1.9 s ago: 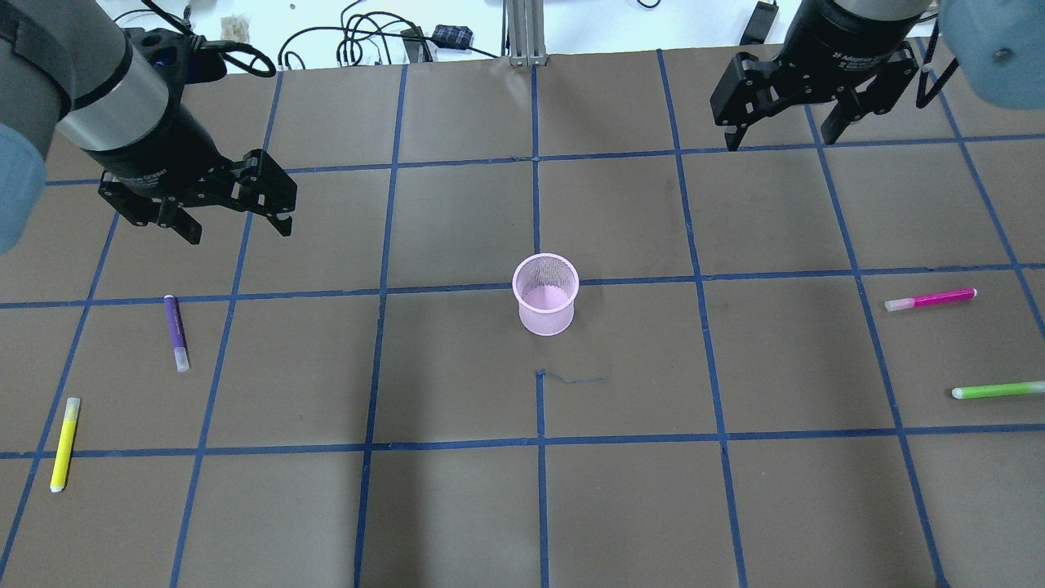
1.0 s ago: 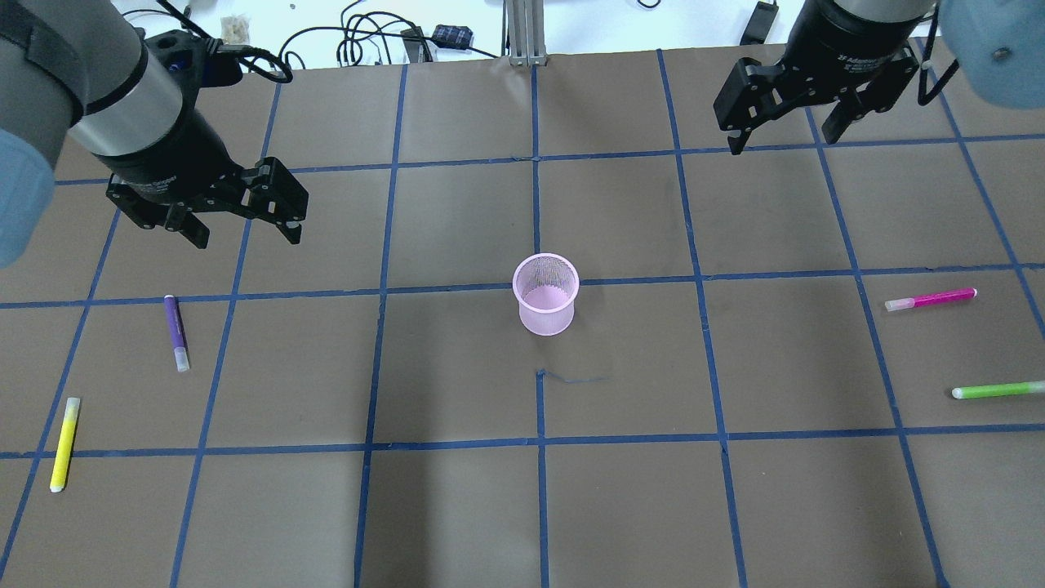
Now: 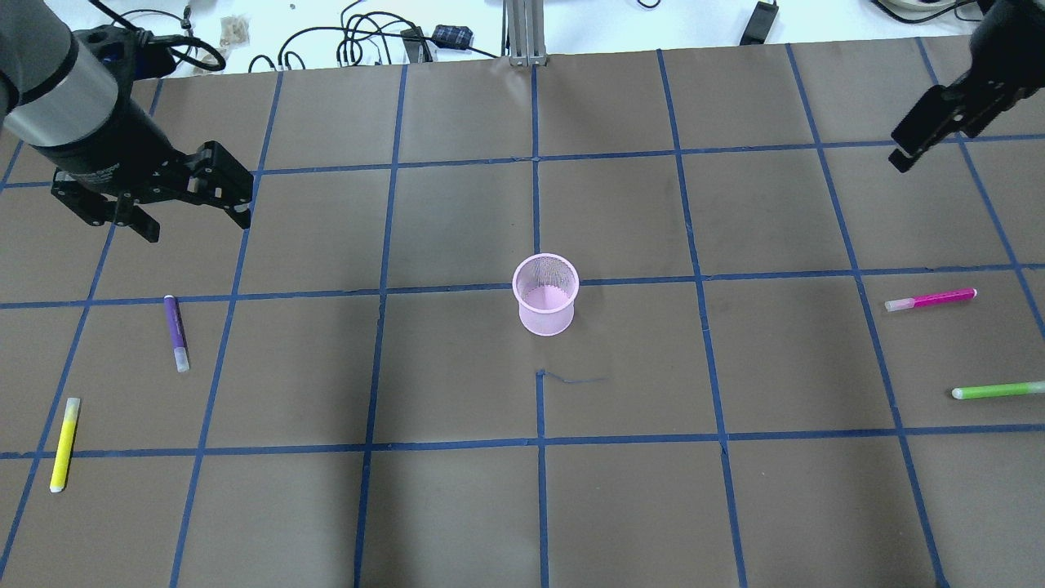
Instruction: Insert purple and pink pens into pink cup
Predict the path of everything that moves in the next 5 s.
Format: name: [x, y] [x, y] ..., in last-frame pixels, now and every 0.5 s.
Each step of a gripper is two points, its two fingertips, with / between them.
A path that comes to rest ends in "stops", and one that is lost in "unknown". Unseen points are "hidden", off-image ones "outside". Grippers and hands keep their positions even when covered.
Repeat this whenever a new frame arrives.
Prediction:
purple pen: [176, 333] [176, 333] [176, 333] [176, 333] [176, 333] [176, 333] [179, 333] [182, 332] [183, 332] [178, 297] [180, 261]
pink pen: [931, 299] [931, 299] [931, 299] [931, 299] [931, 299] [931, 299] [936, 289] [943, 277] [944, 252] [884, 205] [766, 197]
robot's left gripper: [168, 235]/[251, 223] [129, 246]/[207, 226] [73, 264]/[143, 236] [98, 273]/[159, 247] [124, 288]/[180, 263] [139, 309]/[190, 284] [149, 314]/[194, 293] [163, 314]/[189, 302] [170, 309]/[180, 305] [162, 271]/[172, 267] [167, 227]/[177, 223]
robot's right gripper: [898, 161]/[965, 129] [1011, 197]/outside outside [1018, 280]/[1007, 232] [995, 297]/[978, 254] [982, 303]/[967, 269] [978, 300]/[968, 279] [983, 287]/[979, 277] [991, 234]/[986, 223] [936, 189]/[932, 178] [824, 188]/[823, 176]

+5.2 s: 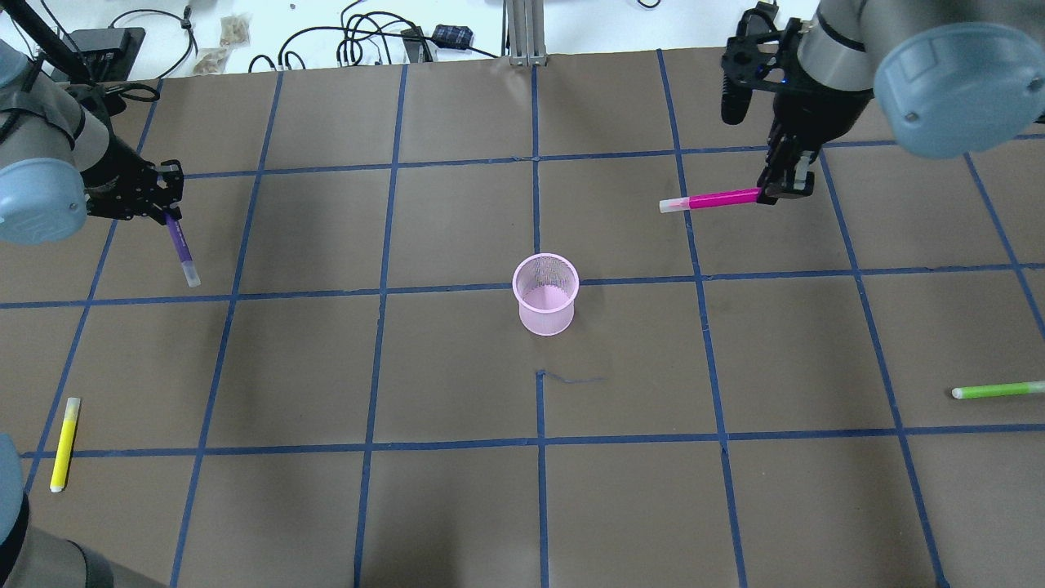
purple pen: [181, 248] [189, 244] [197, 239] [200, 235] [238, 213] [291, 185] [400, 172] [458, 194] [510, 230] [524, 248] [528, 257]
pink pen: [717, 199] [662, 230] [606, 261] [562, 287] [555, 294] stops
robot's left gripper: [167, 220]/[177, 216] [172, 209]/[183, 206] [186, 207]/[197, 204] [187, 205]/[198, 202] [189, 194]/[200, 191] [262, 150]/[273, 147] [373, 136]/[384, 132] [454, 161]/[465, 157] [495, 192]/[506, 188] [503, 213]/[514, 209] [505, 222]/[515, 218]
robot's right gripper: [773, 197]/[773, 186] [657, 235]/[661, 224] [615, 266]/[619, 254] [597, 275]/[599, 261] [599, 269]/[613, 214] [635, 204]/[683, 148] [682, 158]/[762, 131] [689, 169]/[777, 164] [690, 185]/[779, 180] stops

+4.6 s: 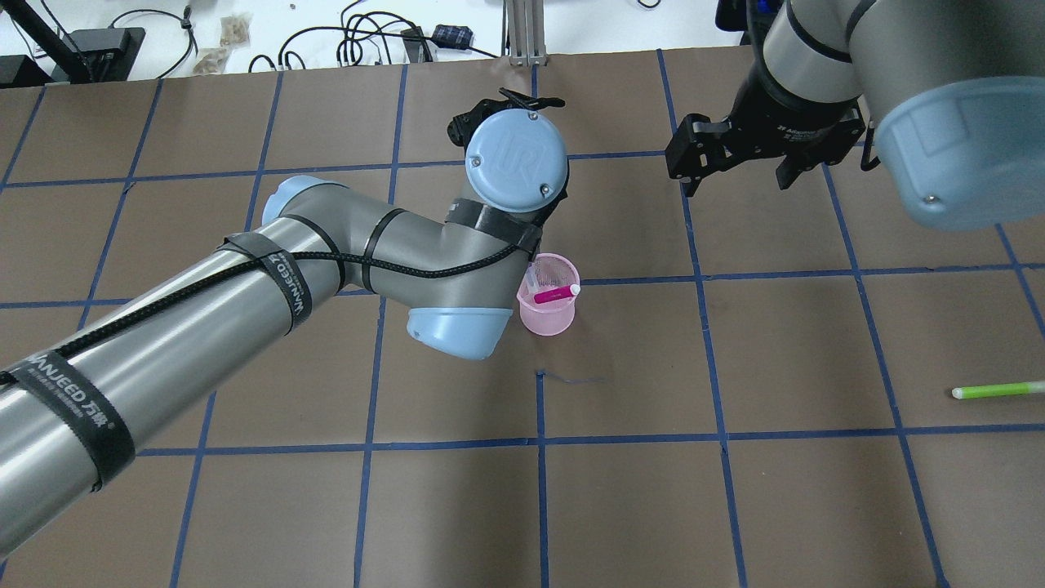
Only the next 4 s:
purple pen: [526, 253] [529, 258] [533, 265] [534, 281] stops
robot's left gripper: [504, 215]/[514, 212] [505, 224]/[516, 220] [508, 228]/[520, 225] [495, 233]/[539, 220] [477, 210]/[541, 199] [392, 196]/[459, 195] [271, 173]/[346, 168] [233, 194]/[312, 187] [222, 220]/[304, 214]

